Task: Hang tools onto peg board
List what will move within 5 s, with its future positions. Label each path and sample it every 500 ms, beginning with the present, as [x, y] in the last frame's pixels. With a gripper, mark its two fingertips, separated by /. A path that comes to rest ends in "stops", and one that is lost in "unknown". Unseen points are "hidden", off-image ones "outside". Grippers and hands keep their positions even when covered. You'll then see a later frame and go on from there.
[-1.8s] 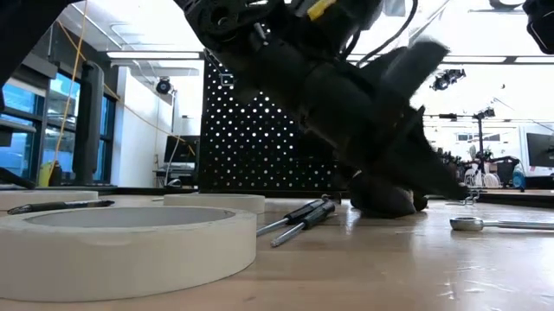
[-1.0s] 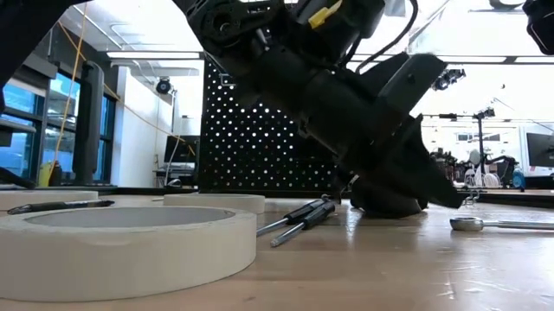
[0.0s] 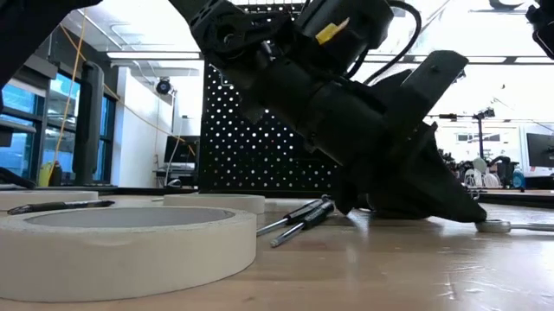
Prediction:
silver combination wrench: [514, 226] [517, 226] [518, 226] [518, 226] [518, 226] [485, 231] [485, 234] [485, 234] [485, 234] [483, 236] [513, 242]
black screwdriver: [289, 219] [266, 219] [256, 219] stops
left gripper: [482, 219]/[477, 215] [467, 224]/[462, 220] [433, 219]/[428, 216] [443, 220]/[443, 215] [446, 237]/[449, 231] [410, 237]/[415, 230] [365, 206]/[370, 201] [357, 177]/[361, 172] [348, 148]/[352, 144] [345, 137]/[349, 133] [322, 153]/[329, 149]
right gripper: outside outside outside outside outside outside outside outside [428, 206]/[438, 210] [422, 216]/[433, 218] [489, 229]/[501, 229]

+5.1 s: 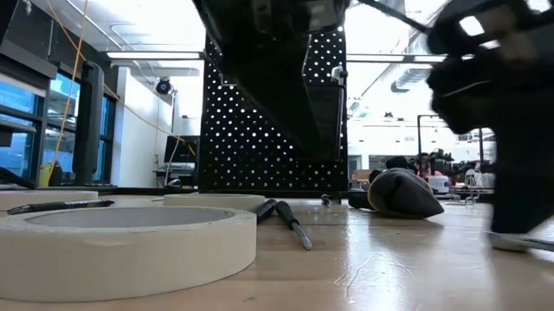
silver combination wrench: [521, 243] hidden hidden [390, 274] [329, 276] [395, 280] [494, 276] hidden hidden hidden hidden
masking tape roll: [126, 253] [126, 253] [126, 253] [121, 254] [99, 258] stops
black screwdriver with red cap: [293, 225] [293, 225] [293, 225] [288, 224] [258, 223] stops
left gripper: [317, 157]/[324, 153] [319, 119]/[327, 112] [195, 48]/[203, 39] outside outside outside outside outside outside outside outside
right gripper: [506, 232]/[518, 232] outside outside [321, 225]/[331, 229] [213, 214]/[222, 227] [301, 252]/[313, 255] [412, 269]/[426, 266] [512, 247]/[518, 247] [533, 240]/[543, 242] outside outside

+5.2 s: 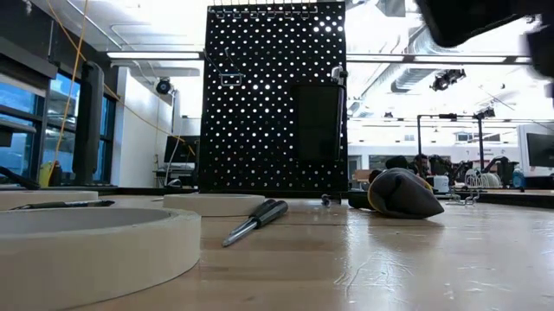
silver combination wrench: hidden hidden hidden hidden hidden hidden hidden [528, 254] [466, 266] [286, 275] [245, 276]
black screwdriver: [253, 218] [253, 218] [253, 218] [253, 218] [253, 218] [253, 218] [253, 218] [253, 218] [253, 218] [243, 217] [241, 217]
right gripper: outside outside outside outside outside outside outside [506, 240]/[518, 239] [370, 224]/[378, 225] [197, 197]/[202, 202] [158, 109]/[166, 119]

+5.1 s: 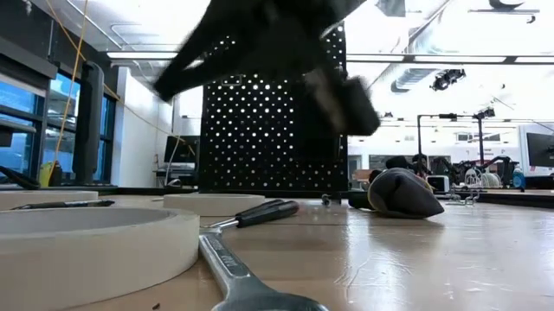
silver combination wrench: [245, 276] [245, 276] [245, 276] [245, 276] [245, 276] [245, 276] [307, 271] [422, 257] [476, 249] [483, 247] [491, 245]
right gripper: [158, 88]/[165, 99] [175, 136]/[184, 145] [192, 183]/[202, 190] [209, 214]/[219, 219] [212, 215]/[222, 220] [199, 208]/[209, 213] [243, 213]/[253, 216] [351, 224]/[360, 224] [408, 228]/[420, 225] [420, 229]/[439, 225] [433, 230]/[458, 225]

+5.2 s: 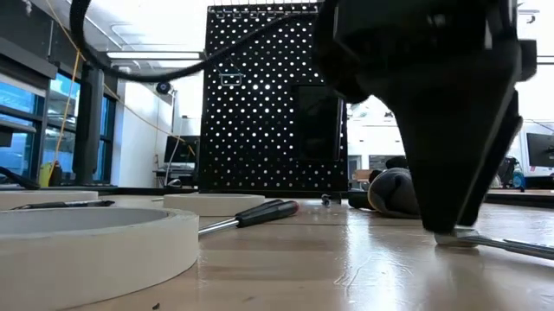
silver combination wrench: [493, 244] [506, 245] [516, 245] hidden hidden hidden hidden hidden hidden hidden hidden
right gripper: [438, 231]/[466, 225] [472, 244]/[485, 236] [485, 234]/[489, 226] [419, 130]/[426, 129] [397, 81]/[405, 84] outside outside outside outside outside outside

